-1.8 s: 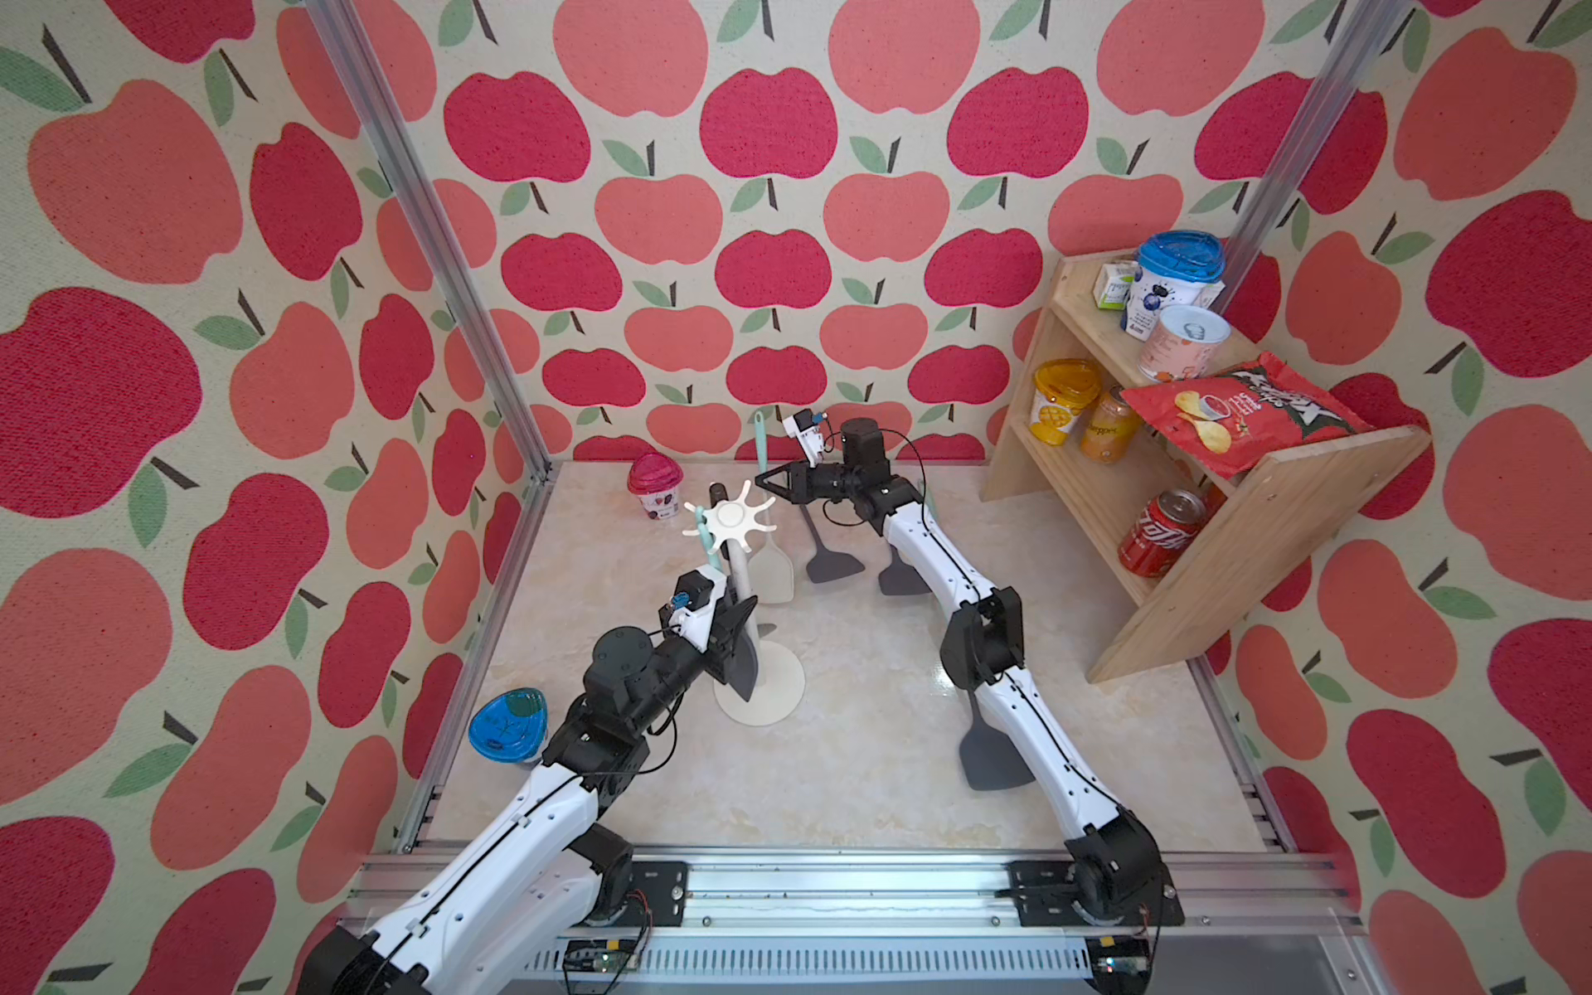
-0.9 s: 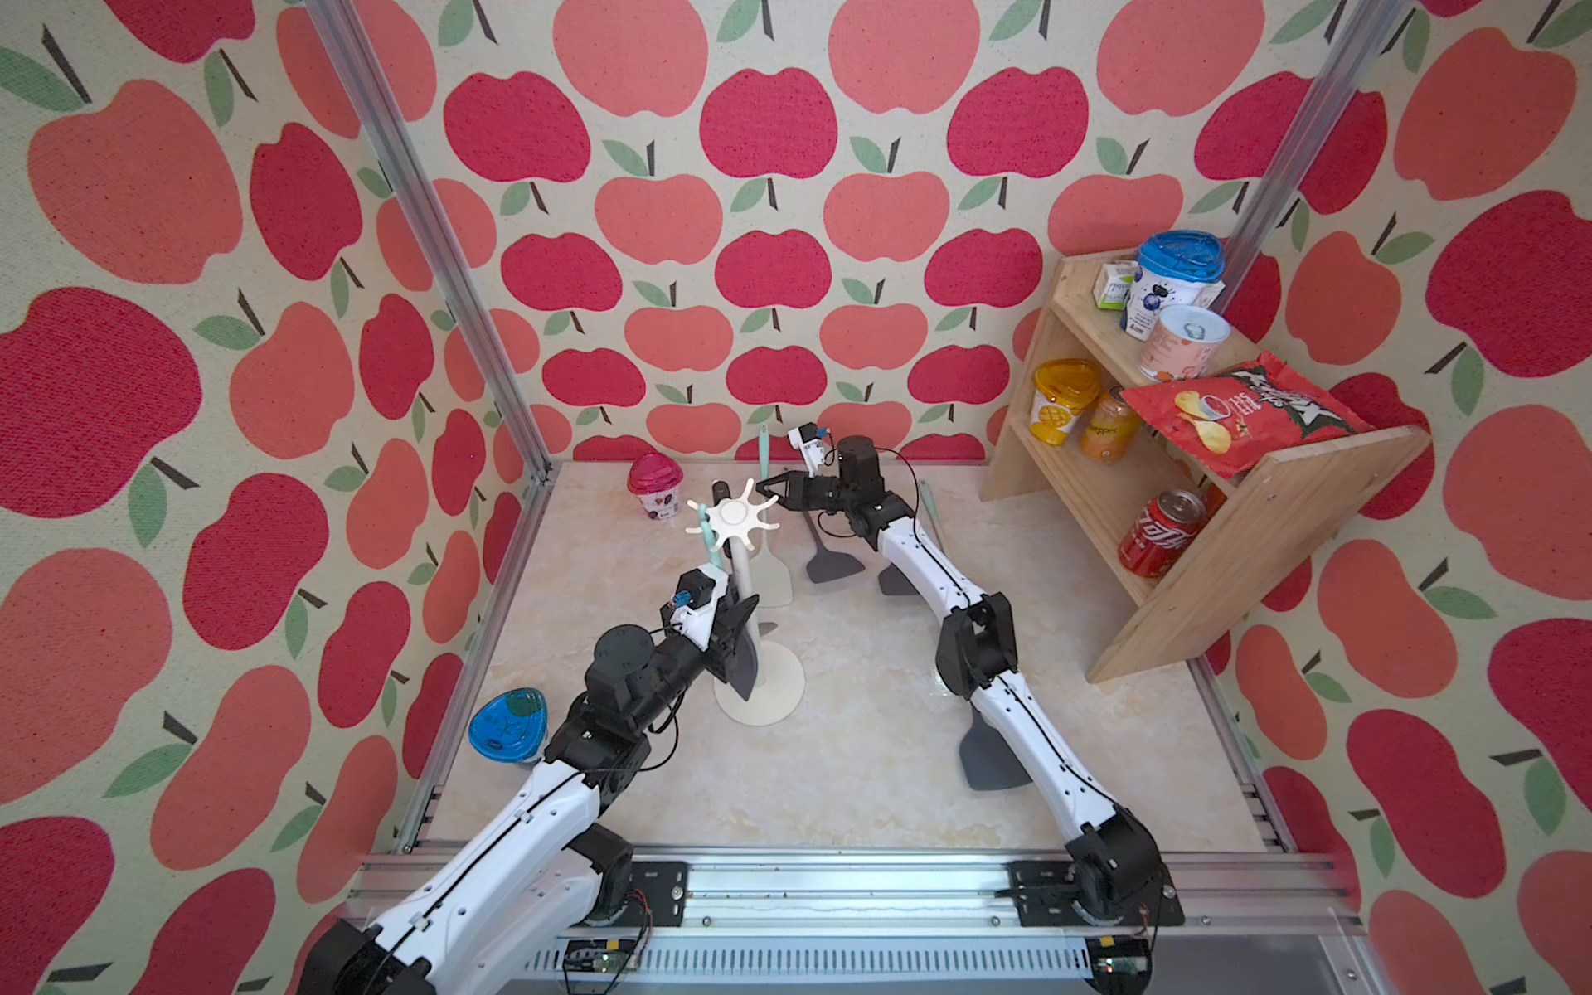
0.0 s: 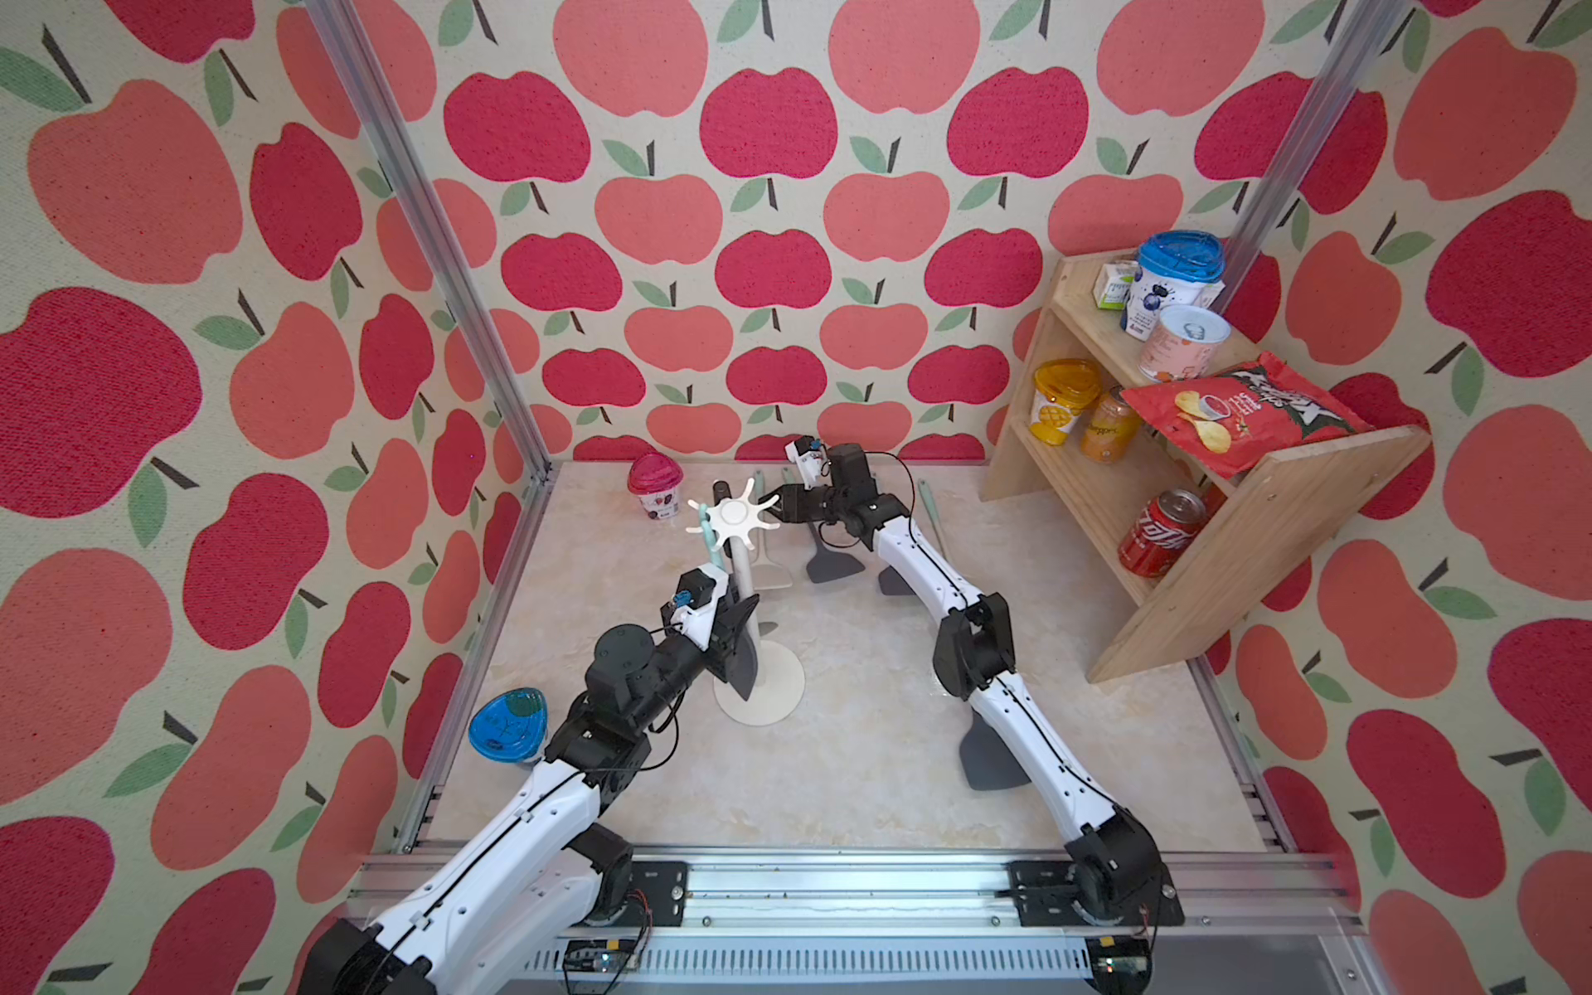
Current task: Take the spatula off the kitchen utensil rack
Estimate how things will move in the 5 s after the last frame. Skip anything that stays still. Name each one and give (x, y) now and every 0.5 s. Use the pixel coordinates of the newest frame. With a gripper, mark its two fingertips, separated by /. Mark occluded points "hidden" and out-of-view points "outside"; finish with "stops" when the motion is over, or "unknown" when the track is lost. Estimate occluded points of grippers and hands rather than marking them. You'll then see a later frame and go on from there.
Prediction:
grey spatula with mint handle: (726, 609) (726, 609) (726, 609) (726, 609) (724, 610) (720, 611) (719, 612) (713, 612) (684, 622) (687, 628) (693, 631)
robot's left gripper: (744, 590)/(755, 597) (744, 590)/(755, 597) (746, 587)/(757, 595) (747, 587)/(757, 595) (746, 588)/(757, 596) (736, 601)/(758, 618) (717, 617)/(744, 638) (694, 633)/(719, 648) (690, 633)/(711, 645) (692, 634)/(712, 646) (717, 643)/(732, 656)
robot's right gripper: (757, 501)/(771, 501) (745, 469)/(766, 458) (775, 488)/(798, 475) (784, 480)/(804, 463) (799, 561)/(812, 537) (763, 617)/(773, 585) (740, 623)/(750, 593) (709, 610)/(720, 580) (669, 615)/(685, 582) (664, 612)/(685, 581) (729, 643)/(746, 609)

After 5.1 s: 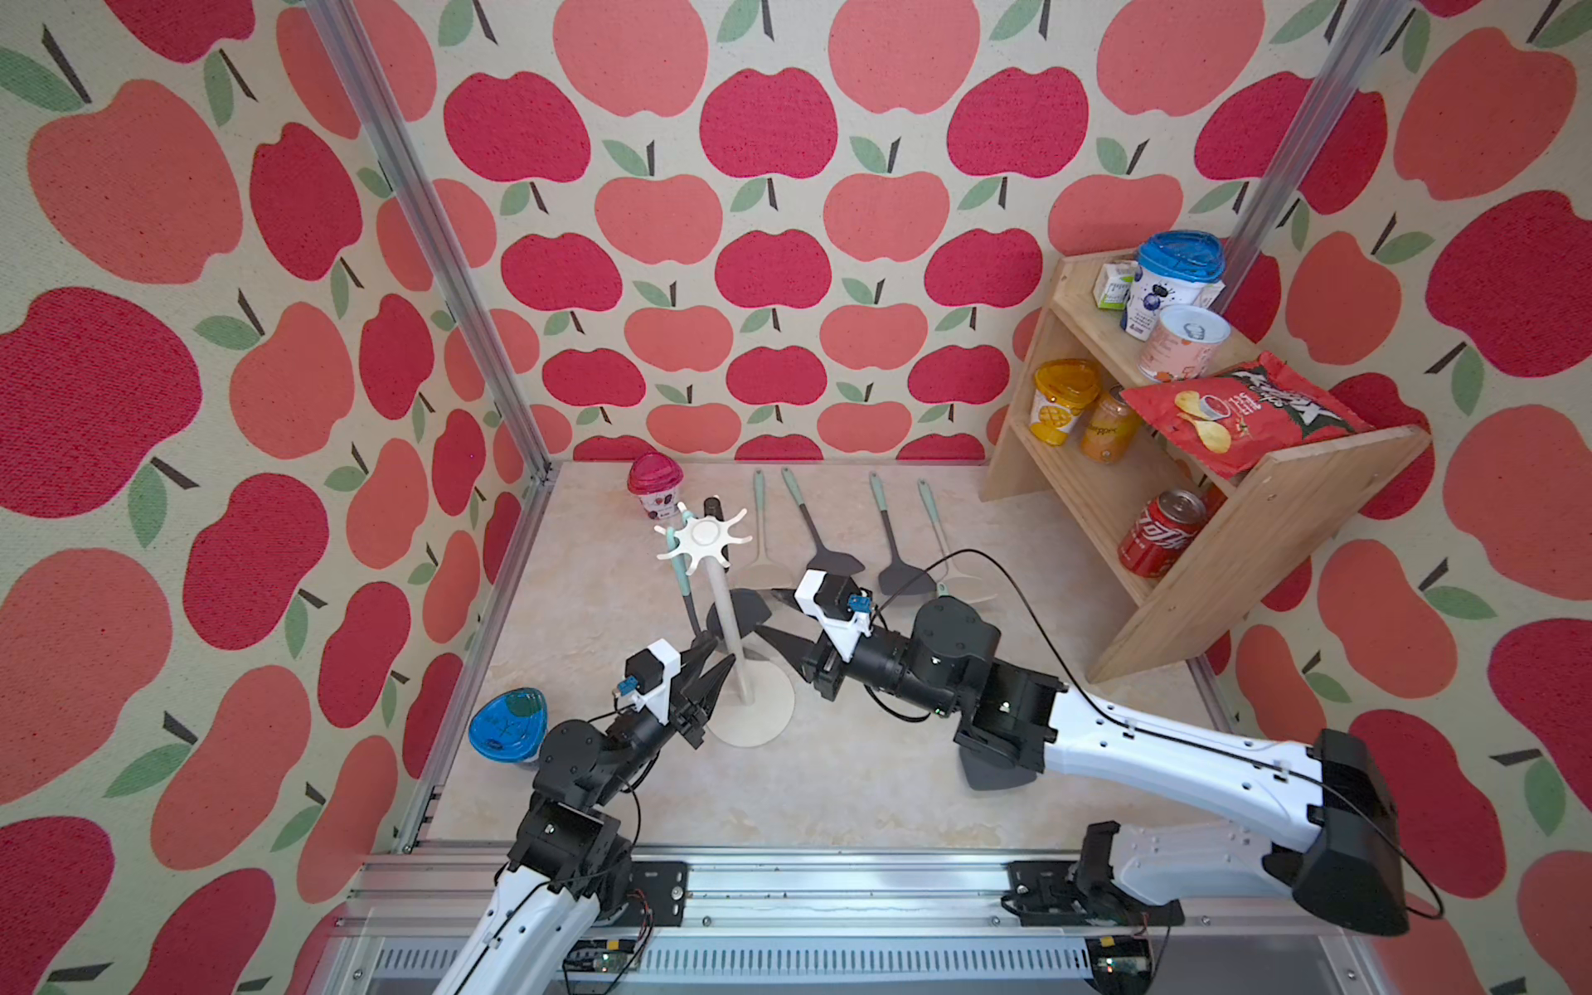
steel spatula with dark handle: (734, 582) (734, 580) (734, 582) (736, 582) (757, 587) (756, 603) (757, 606) (758, 603) (759, 597) (763, 590) (788, 570)
grey spatula with mint handle: (726, 582) (731, 580) (732, 582) (734, 582) (755, 584) stops
robot's left gripper: (717, 641)/(733, 656) (731, 619)/(746, 632) (706, 609)/(732, 628) (731, 601)/(749, 614) (757, 602)/(766, 611) stops
robot's right gripper: (755, 625)/(773, 593) (807, 580)/(824, 556) (797, 592)/(813, 569) (785, 587)/(799, 564) (769, 582)/(780, 559) (775, 581)/(784, 553) (770, 587)/(777, 558) (747, 579)/(753, 551) (735, 577)/(738, 563) (742, 566)/(747, 551) (767, 538)/(776, 526)

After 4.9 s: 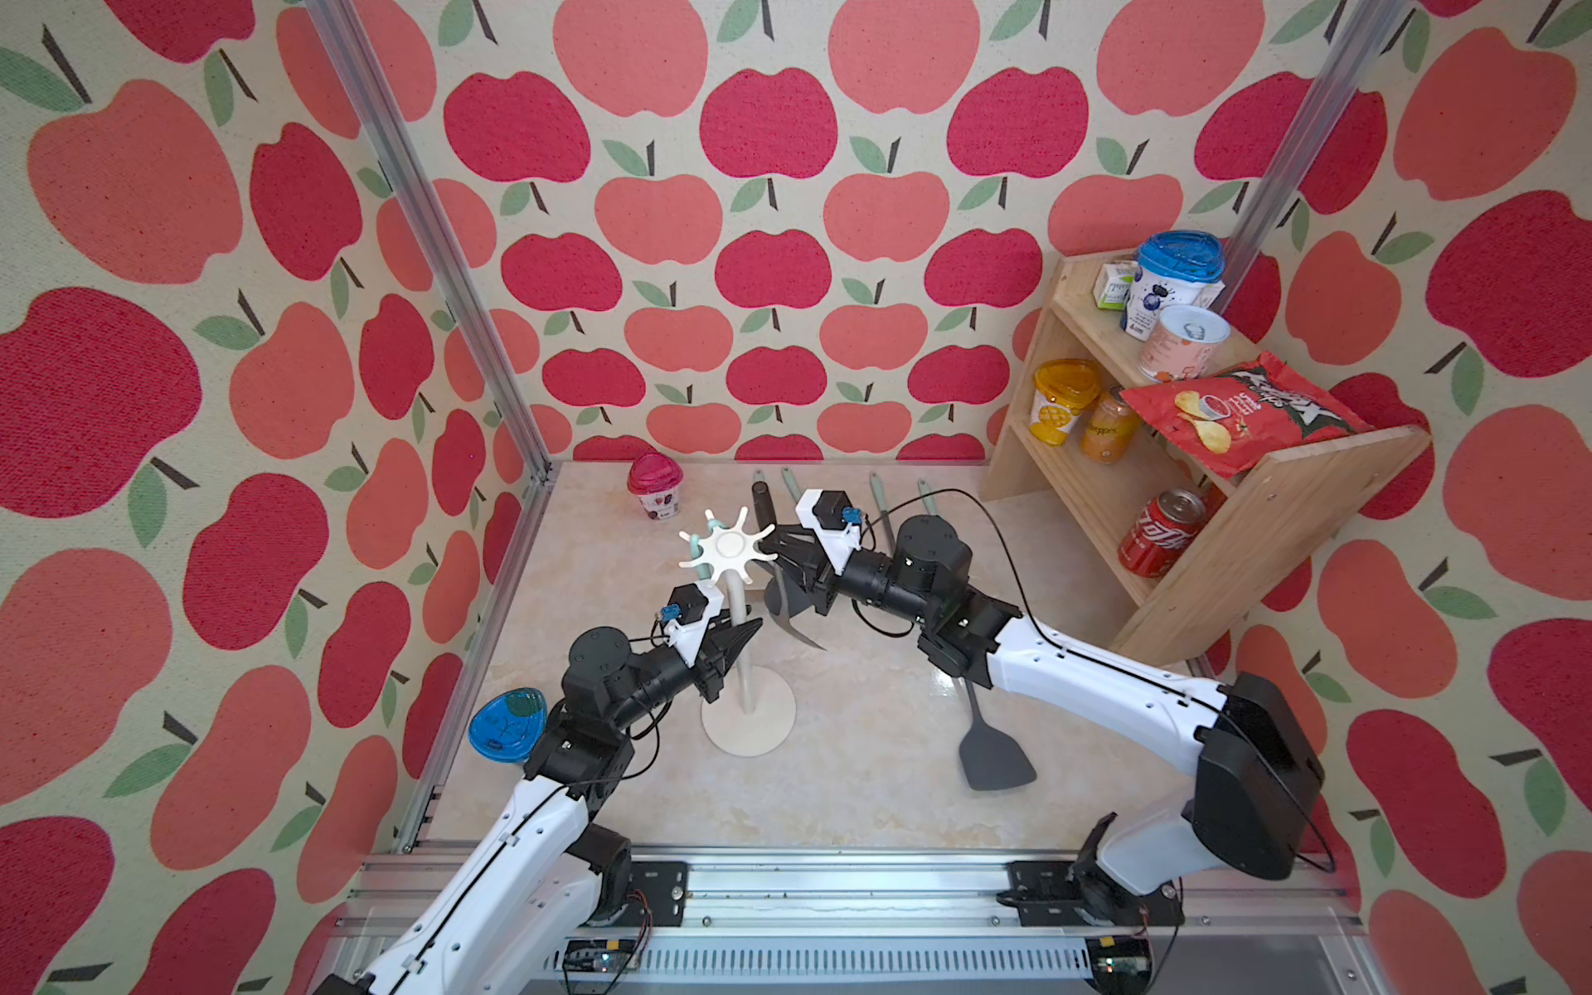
steel spatula with dark handle: (781, 570) (814, 571) (847, 573) (881, 575) (887, 595) (900, 648) (904, 672) (898, 672) (894, 673) (891, 674) (874, 680)
robot's right gripper: (760, 543)/(768, 530) (800, 520)/(811, 509) (834, 516)/(848, 508) (867, 523)/(882, 518) (881, 548)/(896, 546) (881, 560)/(895, 559) (885, 590)/(899, 588) (871, 599)/(883, 597) (865, 609)/(877, 607) (866, 619)/(878, 617) (855, 619)/(874, 616)

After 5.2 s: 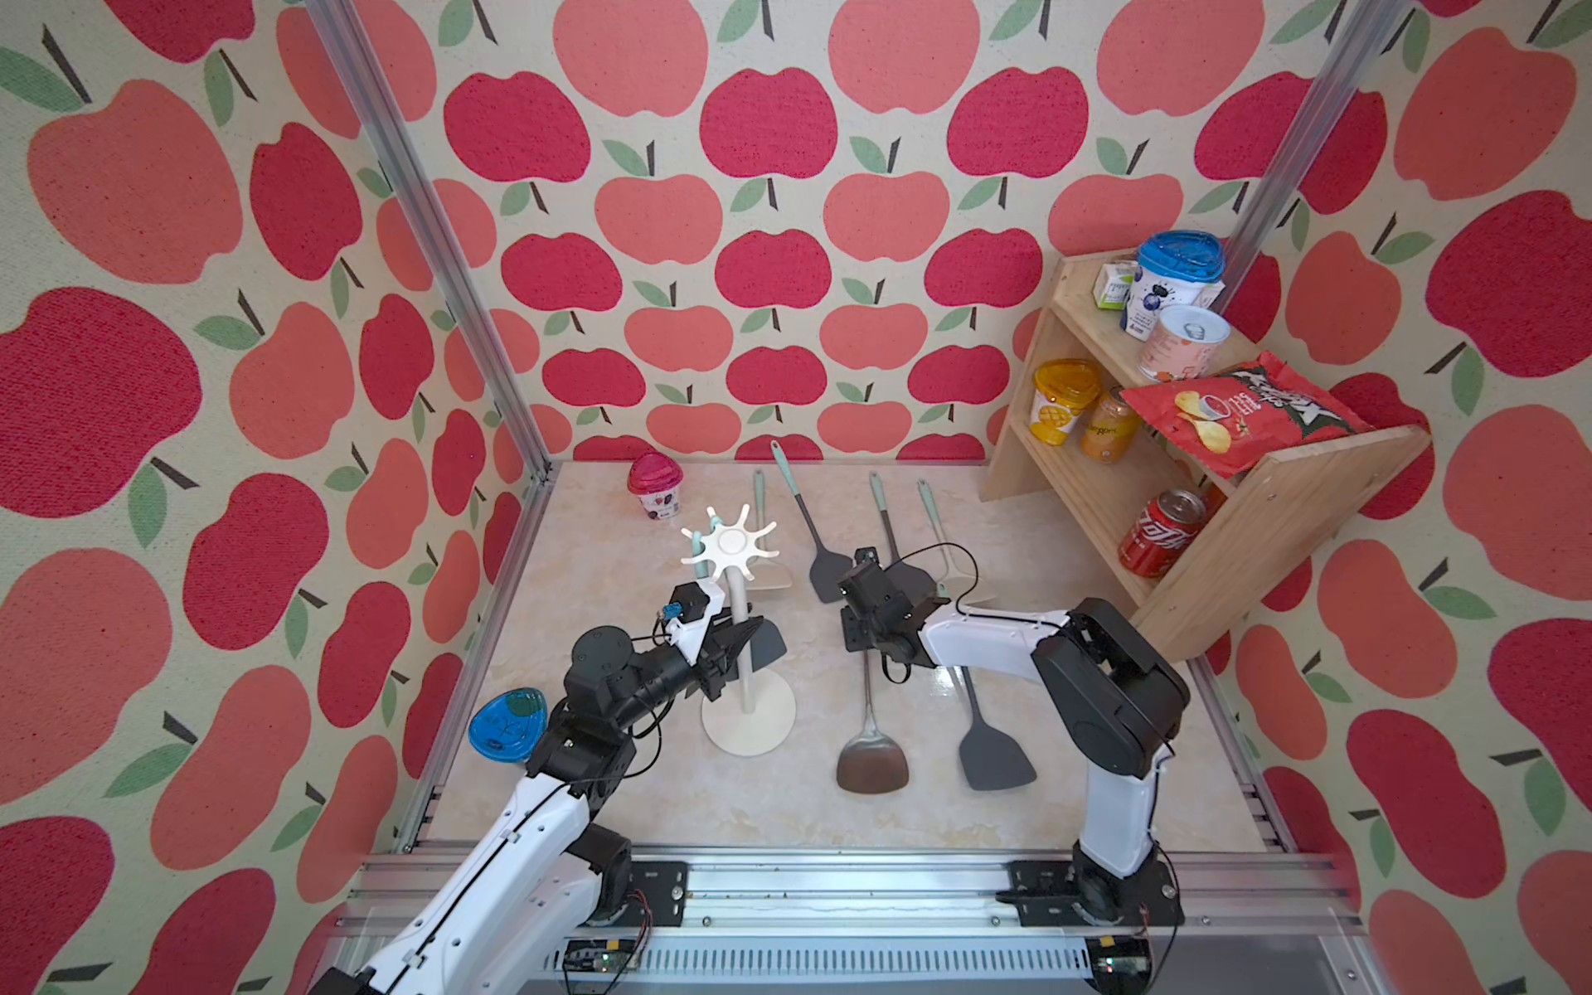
white utensil rack: (739, 637) (741, 639) (746, 642) (749, 639) (749, 639) (748, 639) (747, 639) (752, 638) (759, 638) (765, 643) (770, 645)
robot's left gripper: (752, 608)/(761, 618) (753, 611)/(762, 621) (760, 616)/(768, 628) (763, 611)/(770, 622) (762, 609)/(770, 620) (760, 608)/(768, 618) (746, 602)/(762, 620) (703, 617)/(724, 635) (703, 614)/(726, 630) (729, 593)/(739, 601) (737, 594)/(741, 597)
robot's right gripper: (853, 619)/(874, 616) (841, 585)/(873, 580) (814, 580)/(833, 562) (779, 626)/(790, 592) (755, 606)/(766, 572) (731, 596)/(736, 579) (728, 598)/(731, 584) (735, 593)/(738, 579) (742, 596)/(745, 582) stops

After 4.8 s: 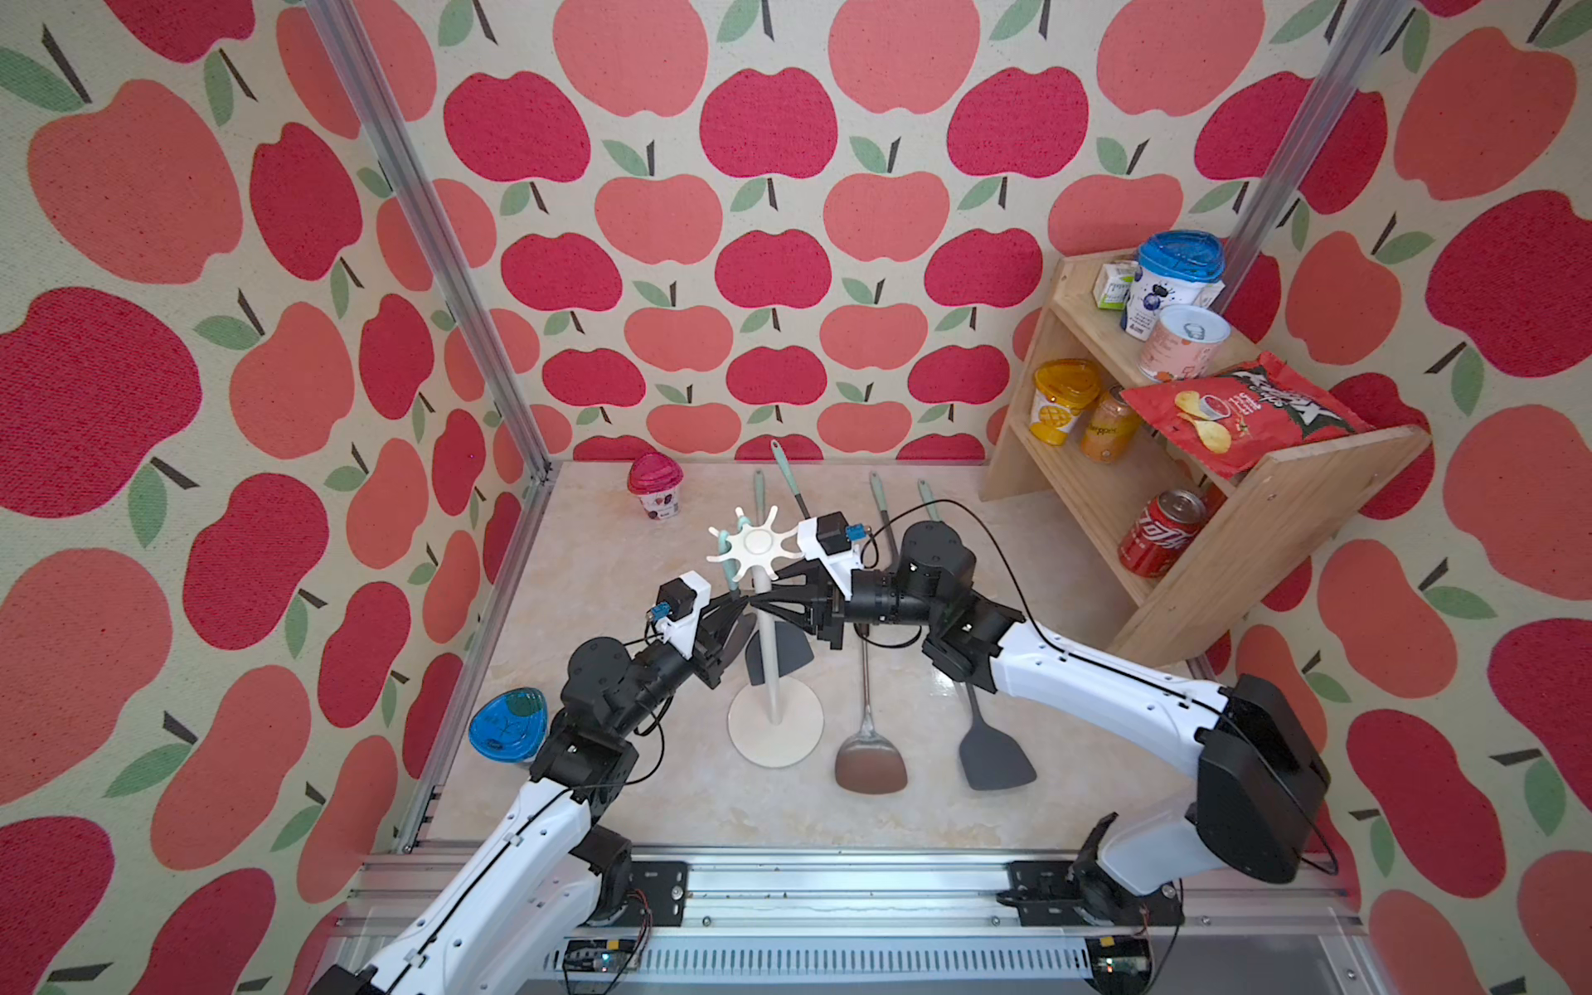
grey spatula with mint handle: (731, 609) (711, 600) (676, 593) (645, 583) (637, 575) (631, 580) (624, 585) (634, 599) stops
robot's left gripper: (740, 593)/(743, 596) (722, 589)/(727, 592) (678, 576)/(683, 578) (641, 567)/(647, 567) (641, 554)/(646, 554) (639, 573)/(644, 573) (614, 581)/(618, 581) (622, 587)/(626, 588) (625, 587)/(629, 588) (642, 587)/(675, 588) (641, 561)/(688, 556)

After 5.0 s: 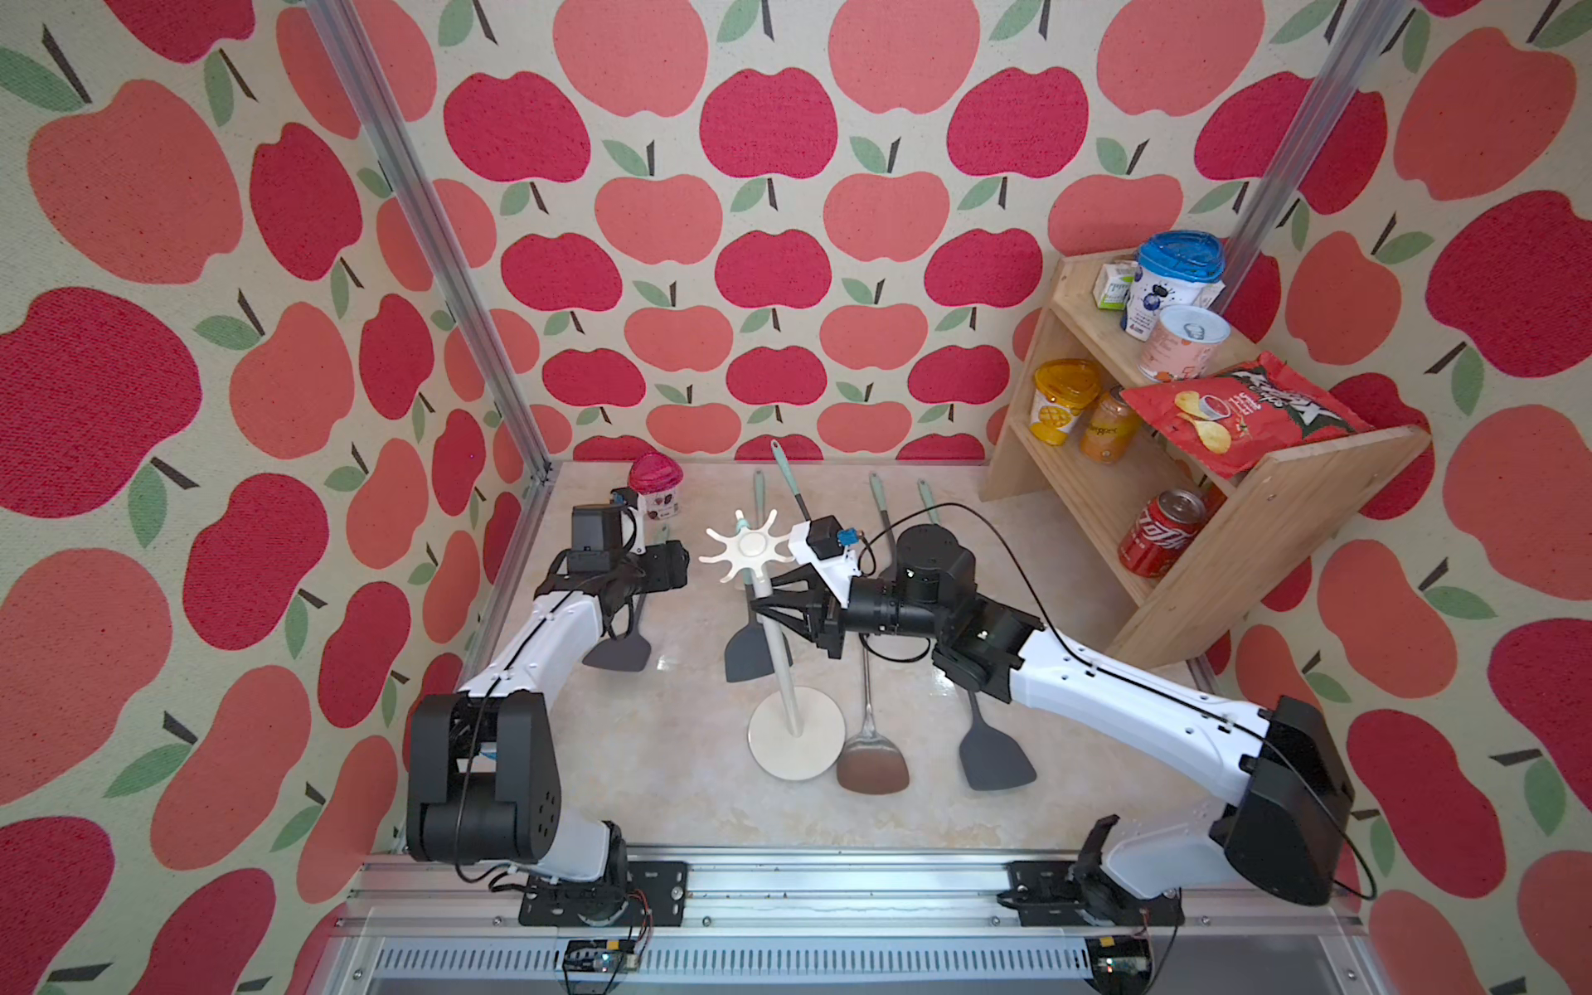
grey spatula with mint handle: (754, 609) (754, 609) (756, 612) (758, 614) (759, 615) (759, 617) (757, 621) (737, 603) (717, 575) (711, 582) (707, 588)
robot's left gripper: (641, 561)/(688, 556) (680, 545)/(717, 556) (701, 545)/(736, 571) (705, 555)/(741, 592) (726, 568)/(752, 601) (766, 574)/(784, 604) (776, 585)/(779, 590) (746, 561)/(750, 565) (741, 534)/(744, 536) (731, 555)/(734, 556) (722, 548)/(726, 548)
robot's right gripper: (753, 604)/(757, 590) (753, 607)/(757, 594) (755, 610)/(759, 596) (759, 613)/(763, 599) (764, 618)/(768, 604) (763, 619)/(768, 604) (764, 623)/(768, 609) (771, 628)/(775, 613) (770, 631)/(774, 615) (769, 631)/(773, 615) (757, 611)/(762, 596)

